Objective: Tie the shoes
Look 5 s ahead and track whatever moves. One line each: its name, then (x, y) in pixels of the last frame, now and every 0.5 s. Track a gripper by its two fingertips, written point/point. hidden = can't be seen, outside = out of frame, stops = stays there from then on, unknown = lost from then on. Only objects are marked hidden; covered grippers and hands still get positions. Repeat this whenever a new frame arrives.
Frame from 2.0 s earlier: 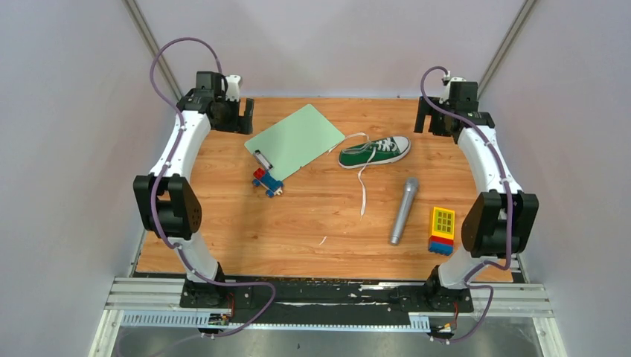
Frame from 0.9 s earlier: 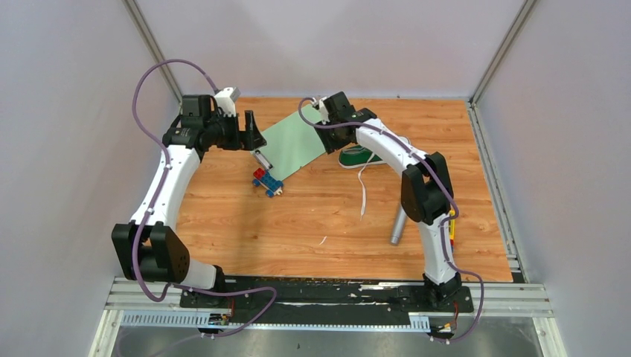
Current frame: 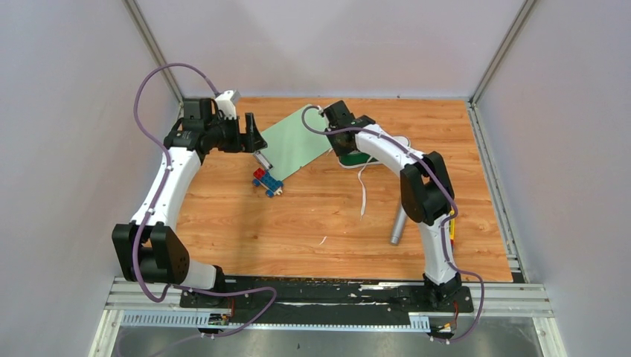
green sneaker with white laces: (375, 152) (356, 172) (352, 209) (353, 218) stops
robot's left gripper: (244, 144)/(265, 144) (247, 147)/(267, 147) (258, 165)/(275, 164) (257, 168)/(275, 169) (244, 160)/(264, 161) (262, 155)/(277, 157) (319, 143)/(328, 155) (334, 137)/(337, 140) (334, 143)/(334, 143) (323, 165)/(323, 165) (318, 171)/(318, 171)
robot's right gripper: (341, 154)/(343, 153) (340, 187)/(340, 186) (346, 240)/(346, 239) (328, 195)/(333, 181) (330, 173)/(337, 169) (329, 162)/(329, 161) (326, 133)/(327, 133) (329, 133)/(330, 133) (344, 150)/(357, 147) (357, 203)/(369, 204) (353, 205)/(354, 205)

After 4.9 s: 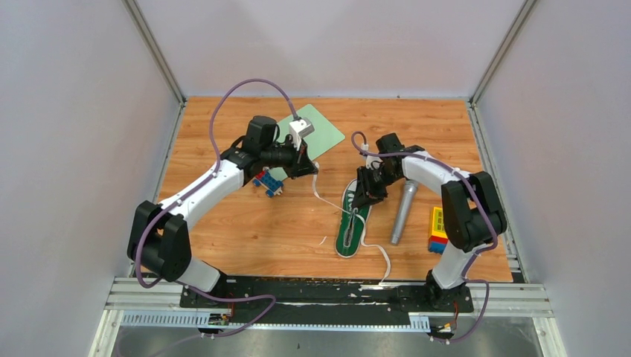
green sneaker with white laces: (353, 218) (353, 218) (353, 218) (353, 218) (337, 204) stops
robot's left gripper: (318, 171)/(318, 171) (306, 166)/(306, 166) (307, 168)/(307, 168) (308, 169)/(308, 169) (299, 167)/(299, 167) (296, 166)/(296, 166) (299, 166)/(299, 166) (299, 165)/(299, 165) (300, 160)/(300, 160) stops
robot's right gripper: (352, 207)/(356, 207) (335, 178)/(336, 178) (343, 202)/(367, 200) (351, 211)/(359, 211) (339, 196)/(340, 196) (353, 193)/(361, 189) (377, 257)/(383, 244) (376, 258)/(379, 249) (370, 249)/(378, 231) (368, 264)/(377, 247) (383, 252)/(383, 251)

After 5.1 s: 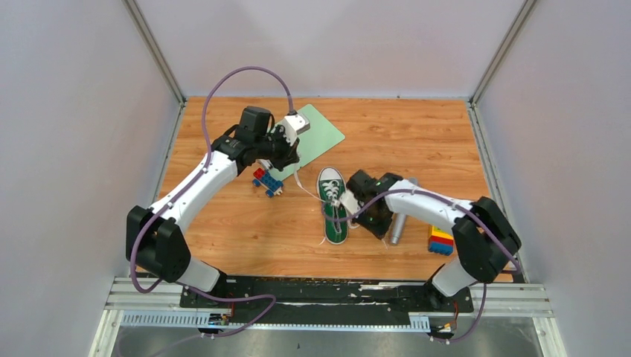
robot's left gripper: (299, 160)/(299, 160) (311, 170)/(311, 170) (326, 172)/(326, 172) (328, 171)/(328, 171) (334, 173)/(334, 178) (314, 171)/(316, 178) (316, 180)/(319, 185) (332, 183)/(333, 186) (334, 186)/(334, 186) (332, 177)/(332, 177) (336, 175)/(336, 175)
robot's right gripper: (379, 239)/(379, 238) (356, 191)/(356, 190) (337, 163)/(338, 163) (331, 162)/(331, 162) (334, 151)/(334, 151) (332, 153)/(332, 152) (333, 153)/(334, 153) (338, 155)/(339, 154) (342, 152)/(342, 152) (338, 152)/(338, 152) (334, 155)/(334, 155)

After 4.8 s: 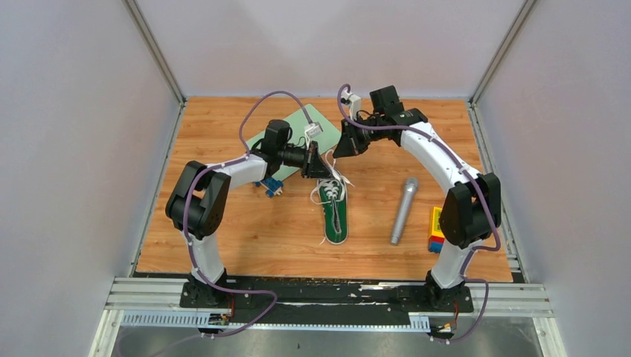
robot's left gripper: (335, 177)/(335, 177) (337, 177)/(337, 177) (338, 180)/(338, 180) (338, 182)/(338, 182) (338, 179)/(339, 180) (343, 182)/(344, 181) (343, 183)/(343, 183) (343, 176)/(343, 176) (327, 190)/(329, 190) (327, 189)/(326, 191) (325, 197)/(327, 199)
robot's right gripper: (334, 155)/(334, 155) (333, 156)/(336, 155) (352, 164)/(360, 158) (352, 189)/(354, 179) (350, 187)/(350, 186) (351, 179)/(351, 179) (352, 181)/(352, 180) (339, 193)/(339, 192) (326, 200)/(326, 200) (326, 197)/(326, 197) (335, 186)/(335, 185)

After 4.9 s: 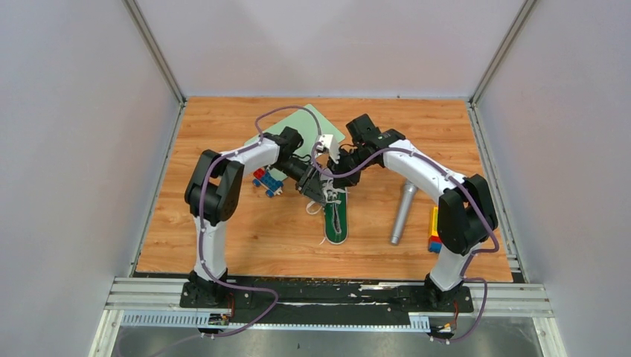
robot's left gripper: (324, 201)/(325, 203) (332, 188)/(333, 192) (337, 180)/(338, 184) (333, 189)/(334, 193) (329, 194)/(329, 194) (329, 194)/(329, 194) (328, 192)/(328, 192) (327, 192)/(327, 192) (323, 191)/(323, 191) (326, 185)/(326, 185) (327, 184)/(327, 184)
robot's right gripper: (334, 187)/(335, 186) (338, 181)/(338, 180) (339, 180)/(339, 179) (340, 180)/(341, 178) (341, 179)/(341, 178) (323, 200)/(323, 199) (332, 206)/(332, 196) (343, 196)/(344, 187) (337, 201)/(338, 195) (331, 193)/(332, 191) (335, 188)/(335, 188)

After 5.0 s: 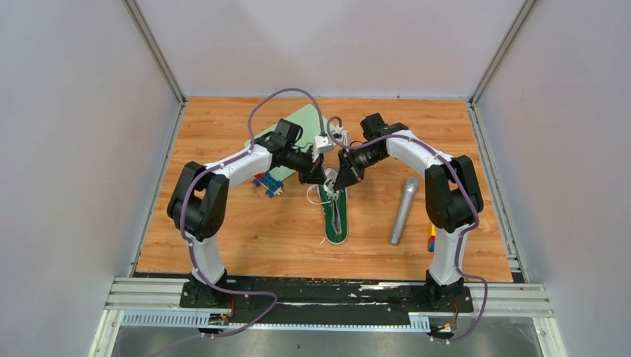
robot's left gripper: (328, 183)/(328, 183) (334, 181)/(334, 181) (334, 178)/(334, 178) (333, 180)/(333, 180) (339, 178)/(339, 178) (334, 179)/(334, 179) (336, 176)/(336, 176) (335, 173)/(335, 173) (335, 172)/(335, 172) (333, 172)/(333, 172) (324, 166)/(324, 166)

